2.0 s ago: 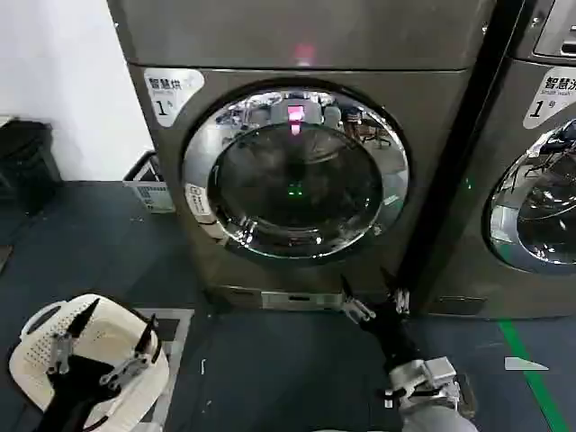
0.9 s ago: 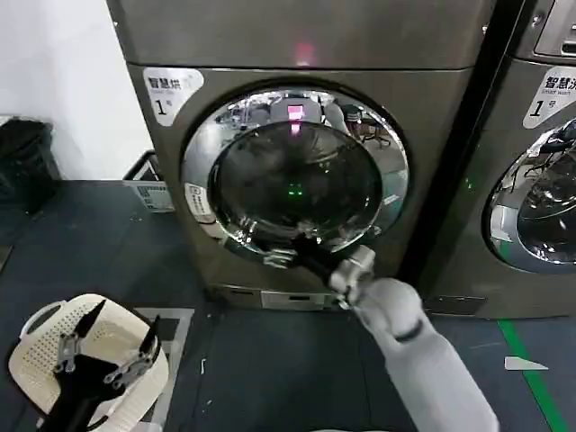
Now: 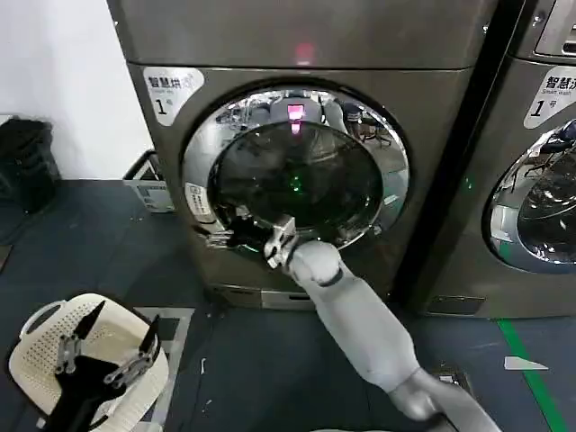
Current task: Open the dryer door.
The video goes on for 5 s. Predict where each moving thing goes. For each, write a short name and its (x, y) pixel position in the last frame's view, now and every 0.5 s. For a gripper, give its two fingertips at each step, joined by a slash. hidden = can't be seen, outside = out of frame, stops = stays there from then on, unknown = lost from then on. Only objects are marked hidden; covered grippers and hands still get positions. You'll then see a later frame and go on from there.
round chrome-rimmed dryer door: (295, 174) (293, 176) (290, 187) (292, 208) (297, 232) (307, 247) (318, 252) (333, 262) (353, 272) (395, 281) (426, 285)
robot's left gripper: (107, 308)/(157, 320) (108, 303)/(157, 316) (81, 273)/(124, 283) (70, 242)/(109, 252) (95, 231)/(126, 244) (161, 241)/(185, 260) (211, 252)/(230, 276) (244, 272)/(259, 303) (274, 291)/(286, 331) (318, 307)/(329, 354) (362, 308)/(375, 356)
robot's right gripper: (185, 229)/(207, 208) (174, 244)/(195, 220) (174, 275)/(189, 245) (195, 322)/(200, 282) (233, 400)/(224, 348) (260, 427)/(247, 368) (306, 389)/(301, 333) (386, 293)/(403, 253) (560, 239)/outside outside outside

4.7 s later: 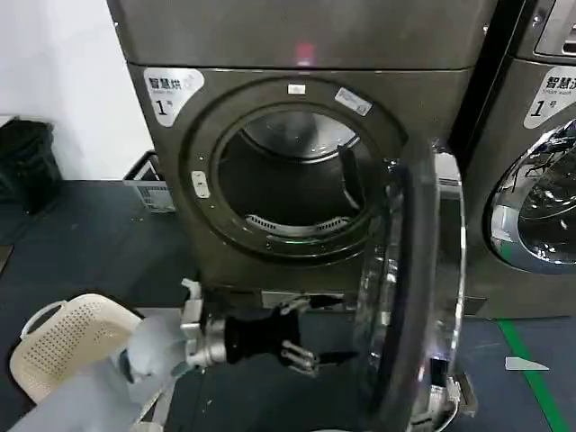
round chrome-rimmed dryer door: (411, 284) (435, 286) (459, 288) (481, 286) (500, 275) (513, 253) (516, 240) (514, 237) (512, 234) stops
robot's left gripper: (336, 310)/(347, 359) (375, 298)/(388, 344) (385, 256)/(405, 293) (400, 232)/(422, 267) (399, 219)/(423, 252) (425, 209)/(451, 242) (419, 203)/(447, 235) (333, 202)/(358, 233) (195, 250)/(212, 280) (97, 288)/(99, 325) (52, 315)/(39, 354)

